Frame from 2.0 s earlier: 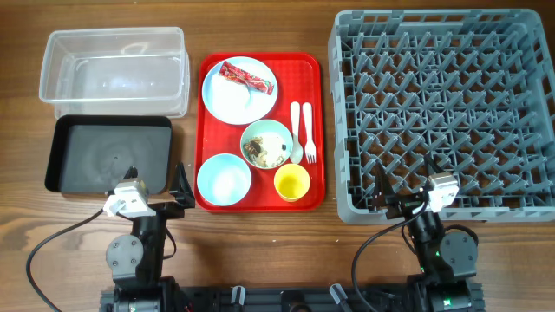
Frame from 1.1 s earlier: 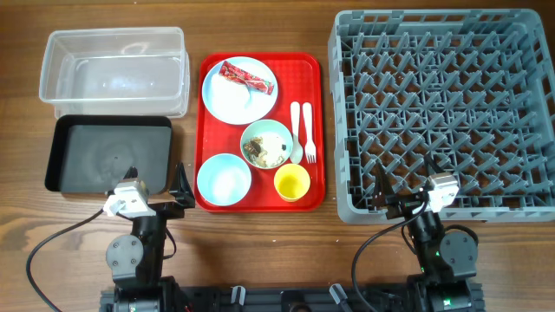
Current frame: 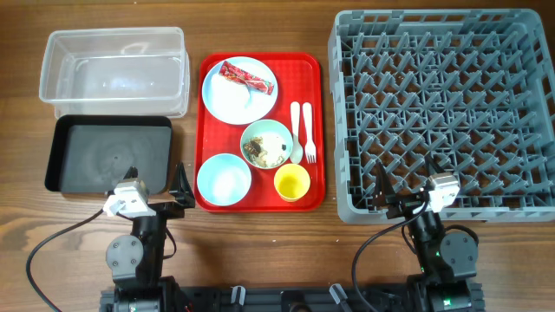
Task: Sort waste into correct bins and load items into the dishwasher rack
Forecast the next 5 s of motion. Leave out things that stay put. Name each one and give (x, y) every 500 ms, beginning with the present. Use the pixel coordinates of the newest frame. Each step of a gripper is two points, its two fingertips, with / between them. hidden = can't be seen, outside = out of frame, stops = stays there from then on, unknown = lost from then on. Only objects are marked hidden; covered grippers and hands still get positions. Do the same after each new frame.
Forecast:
red wrapper: (246, 78) (247, 77) (249, 77) (249, 78) (250, 79) (252, 81) (243, 86) (188, 34) (156, 66) (148, 80) (147, 81)
crumpled white napkin: (231, 92) (231, 92) (231, 92) (231, 93) (231, 93) (231, 96) (236, 92) (178, 36) (140, 75) (128, 93) (127, 95)
robot's left gripper: (136, 167)/(179, 163) (123, 147)/(170, 142) (147, 44)/(199, 42) (235, 39)/(277, 42) (228, 75)/(264, 61) (228, 88)/(260, 74) (239, 82)/(239, 82) (190, 12)/(190, 12) (125, 66)/(139, 56) (111, 65)/(146, 39) (145, 86)/(189, 67)
robot's right gripper: (379, 164)/(424, 156) (387, 151)/(437, 140) (384, 105)/(436, 96) (367, 115)/(412, 105) (364, 123)/(408, 113) (364, 126)/(407, 116) (360, 128)/(401, 120) (360, 128)/(401, 120) (360, 128)/(401, 120) (359, 126)/(400, 119) (356, 126)/(396, 121)

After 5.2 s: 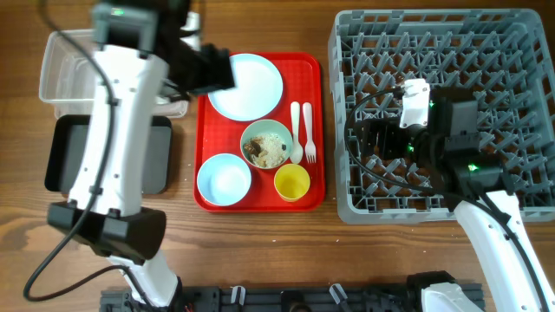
green bowl: (266, 144) (266, 144) (266, 144) (266, 143) (266, 141) (212, 133) (151, 136) (137, 136) (127, 134) (116, 133) (126, 128)
rice and food scraps: (265, 149) (265, 149) (265, 149) (265, 149) (265, 147) (211, 139) (147, 142) (132, 147) (126, 155) (119, 163) (119, 163)
robot's left gripper: (192, 94)/(236, 86) (254, 123)/(290, 121) (289, 134)/(316, 133) (293, 141)/(300, 140) (292, 138)/(292, 138) (241, 113)/(241, 113) (162, 123)/(162, 123) (140, 121)/(140, 121) (111, 120)/(111, 120) (99, 118)/(99, 118) (100, 118)/(100, 118)
robot's right gripper: (356, 126)/(396, 121) (356, 128)/(396, 123) (378, 127)/(419, 131) (378, 128)/(419, 133) (378, 128)/(419, 133) (378, 128)/(419, 132) (379, 127)/(420, 131) stops

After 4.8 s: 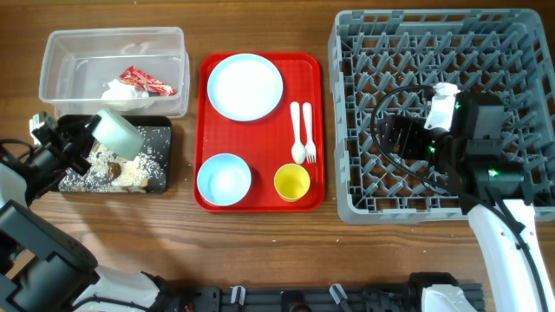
green bowl: (118, 133) (138, 120) (245, 106) (263, 135) stops
yellow cup: (292, 182) (292, 182) (292, 182) (292, 182) (292, 182) (292, 182) (293, 179) (304, 169) (295, 145) (286, 120) (279, 106)
robot's left gripper: (99, 118)/(99, 118) (127, 102)/(127, 102) (266, 95)/(266, 95) (280, 133)/(280, 134) (259, 136)/(285, 139) (265, 145)/(295, 152) (280, 168)/(293, 170) (289, 161)/(289, 161) (272, 112)/(272, 112) stops
robot's right gripper: (379, 123)/(420, 127) (379, 123)/(420, 127) (379, 125)/(420, 130) (379, 127)/(420, 131) (379, 128)/(420, 133) (379, 128)/(420, 133) (379, 128)/(420, 133) (366, 118)/(402, 120) (315, 110)/(329, 92) (293, 119)/(298, 100) (290, 119)/(293, 101)

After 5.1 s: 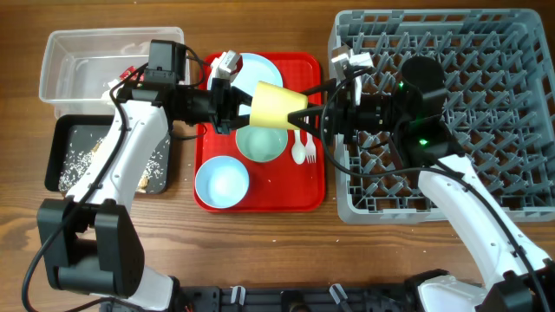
green bowl: (262, 137) (262, 137) (262, 137) (262, 137) (262, 137) (262, 137) (262, 137) (262, 137) (261, 137) (260, 137) (317, 74)
yellow cup: (278, 107) (278, 106) (290, 103) (352, 99) (375, 137) (375, 173) (370, 190) stops
robot's left gripper: (271, 111)/(271, 111) (271, 111)/(271, 111) (266, 109)/(265, 103) (225, 93)/(227, 87) (200, 108)/(209, 101) (193, 112)/(203, 105) (192, 113)/(203, 105) (187, 113)/(202, 103) (153, 103)/(176, 92) (110, 92)/(155, 75) (109, 92)/(154, 75)
robot's right gripper: (289, 120)/(292, 101) (285, 120)/(288, 105) (302, 107)/(305, 96) (356, 108)/(364, 114) (384, 144)/(408, 151) (368, 171)/(394, 177) (362, 172)/(399, 179) (340, 114)/(376, 118) (285, 128)/(307, 128) (282, 137)/(284, 137) (311, 98)/(311, 98)

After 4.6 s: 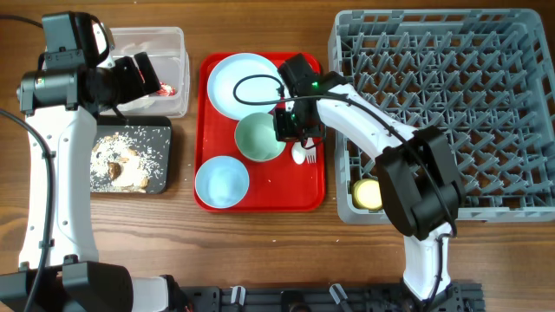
green bowl: (260, 137) (338, 51) (369, 21) (370, 28) (374, 32) (386, 29) (377, 38) (366, 53) (361, 59) stops
robot's right gripper: (283, 138)/(283, 138) (355, 51)/(356, 51) (421, 2)/(421, 2) (407, 20)/(407, 20) (387, 27)/(387, 27) (398, 27)/(398, 27) (385, 35)/(388, 35) (352, 34)/(375, 28) (306, 31)/(332, 19) (226, 115)/(262, 96) (234, 164)/(258, 161)

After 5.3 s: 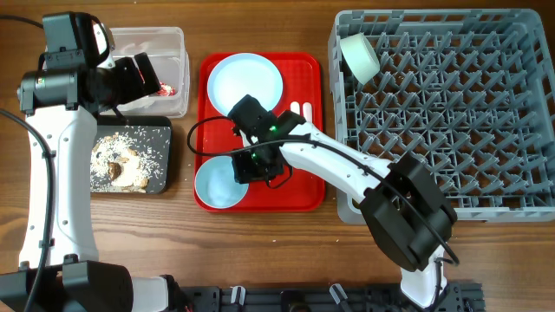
light blue bowl: (222, 182) (221, 182) (236, 144) (388, 72) (397, 86) (395, 97) (386, 101) (376, 109) (365, 129) stops
robot's right gripper: (238, 179)/(249, 177) (243, 178)/(247, 178) (267, 138)/(267, 138) (422, 89)/(423, 90) (409, 87)/(410, 87) (406, 101)/(406, 101) (391, 100)/(392, 100) (366, 114)/(380, 105) (323, 116)/(347, 103) (242, 100)/(278, 86) (261, 105)/(285, 112)

